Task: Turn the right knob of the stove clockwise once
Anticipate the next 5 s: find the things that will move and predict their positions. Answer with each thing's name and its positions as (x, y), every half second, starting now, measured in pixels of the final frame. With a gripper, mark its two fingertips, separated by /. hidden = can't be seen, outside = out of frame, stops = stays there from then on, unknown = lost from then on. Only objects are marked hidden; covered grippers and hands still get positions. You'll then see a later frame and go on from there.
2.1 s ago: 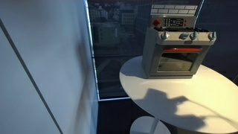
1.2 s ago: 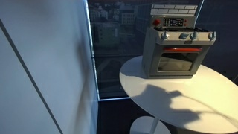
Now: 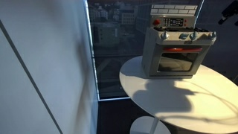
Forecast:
gripper: (236, 25)/(220, 24) (232, 28)/(217, 26) (231, 31)/(215, 29) (227, 32)/(213, 30) (223, 33)/(209, 31) (221, 34)/(207, 32) (218, 35)/(205, 33) (217, 36)/(204, 33) (214, 36)/(205, 35) (214, 36)/(208, 35) (214, 36)/(212, 36)

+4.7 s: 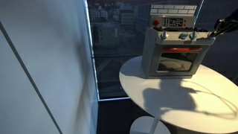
gripper: (214, 36)/(211, 36) (214, 36)/(212, 36) (214, 36)/(212, 36) (213, 36)/(212, 35) (213, 36)/(211, 35) (213, 36)/(211, 35) (213, 36)/(211, 33) (219, 38)/(210, 28) (231, 40)/(217, 32) outside/(231, 37) outside

